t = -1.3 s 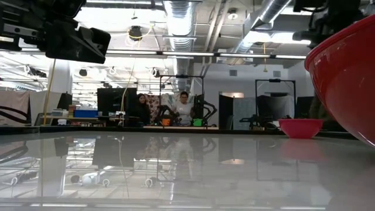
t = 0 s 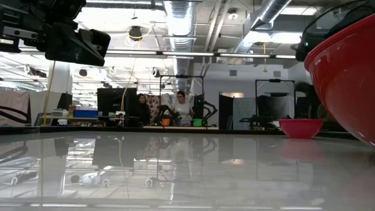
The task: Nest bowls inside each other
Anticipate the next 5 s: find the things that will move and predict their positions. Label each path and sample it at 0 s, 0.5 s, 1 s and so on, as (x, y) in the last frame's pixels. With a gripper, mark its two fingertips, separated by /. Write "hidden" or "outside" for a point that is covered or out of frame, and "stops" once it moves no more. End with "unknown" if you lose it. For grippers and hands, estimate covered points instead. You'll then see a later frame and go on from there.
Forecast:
small pink bowl: (301, 128) (287, 128) (268, 65) (323, 17) hidden hidden hidden hidden hidden hidden hidden
robot's left gripper: (102, 62)/(102, 62) (102, 62)/(102, 62) (102, 62)/(102, 62) (102, 63)/(102, 63) (102, 63)/(102, 63) (102, 62)/(102, 62) (101, 66)/(101, 66) (104, 63)/(104, 63) (96, 2)/(96, 2) outside (100, 17)/(100, 17)
robot's right gripper: (306, 123)/(329, 128) (299, 130)/(303, 131) (261, 81)/(262, 82) (331, 37)/(332, 39) outside outside outside (321, 5)/(329, 17) (220, 44)/(220, 44) (201, 41)/(201, 41) (218, 64)/(218, 64)

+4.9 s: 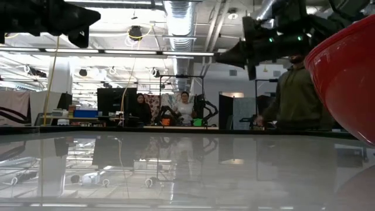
robot's left gripper: (98, 15)/(98, 15) (101, 16)/(101, 16) (97, 21)/(97, 21) (90, 33)/(90, 33) (94, 49)/(94, 49) (94, 58)/(94, 58) stops
robot's right gripper: (215, 62)/(215, 62) (229, 62)/(229, 62) (248, 64)/(248, 64) (258, 69)/(258, 69) (262, 83)/(262, 83) (267, 88)/(267, 88) (274, 89)/(274, 89) (277, 99)/(277, 99) stops

